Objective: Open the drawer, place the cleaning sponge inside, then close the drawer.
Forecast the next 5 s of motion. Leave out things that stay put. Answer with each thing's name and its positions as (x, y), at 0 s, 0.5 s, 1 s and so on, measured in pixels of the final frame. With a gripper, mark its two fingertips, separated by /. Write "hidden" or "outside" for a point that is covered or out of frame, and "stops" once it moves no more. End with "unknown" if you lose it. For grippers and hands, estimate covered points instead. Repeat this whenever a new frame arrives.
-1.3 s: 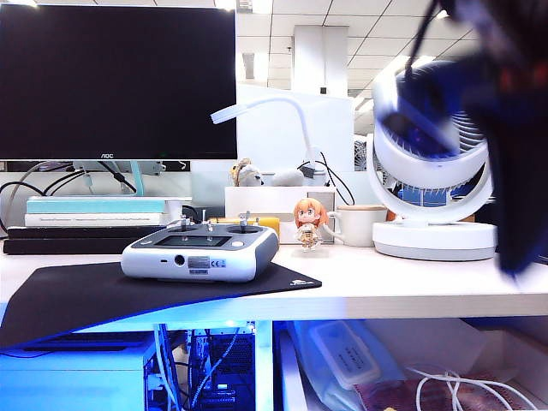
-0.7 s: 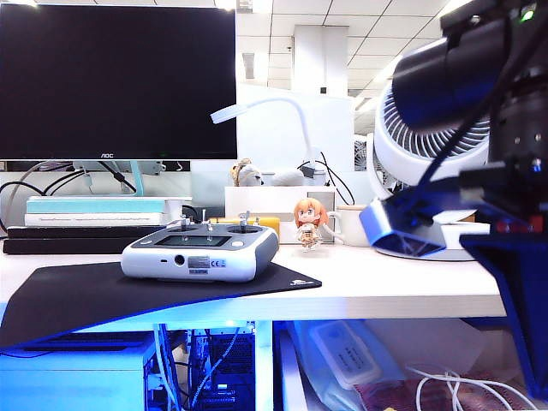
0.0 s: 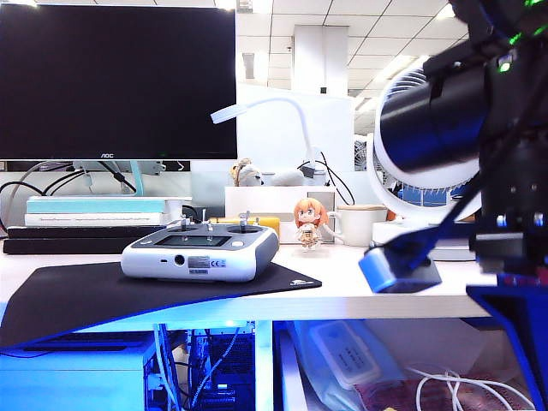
white desk drawer: (428, 385) (426, 384) (417, 379) (409, 373) (404, 370) (403, 368) stops
robot's right gripper: outside outside outside (416, 342)/(416, 342) (387, 259)/(387, 258) (364, 245)/(365, 245) (338, 337)/(338, 337) (335, 332)/(335, 332) (335, 341)/(336, 341) (327, 348)/(327, 348) (326, 323)/(327, 323)

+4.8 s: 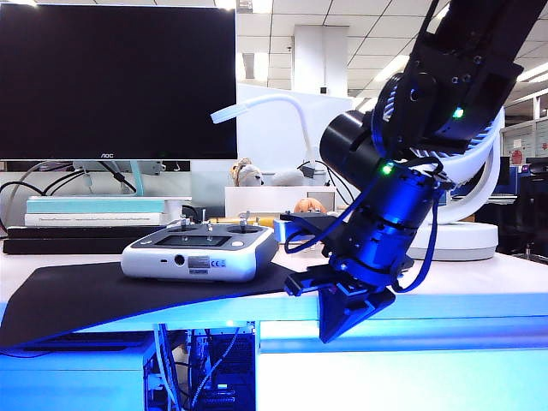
robot's left gripper: outside outside outside outside outside outside (169, 80)/(173, 79) outside outside outside outside
robot's right gripper: (325, 340)/(325, 340) (322, 269)/(322, 269) (349, 57)/(350, 57) (416, 19)/(417, 19) outside outside stops

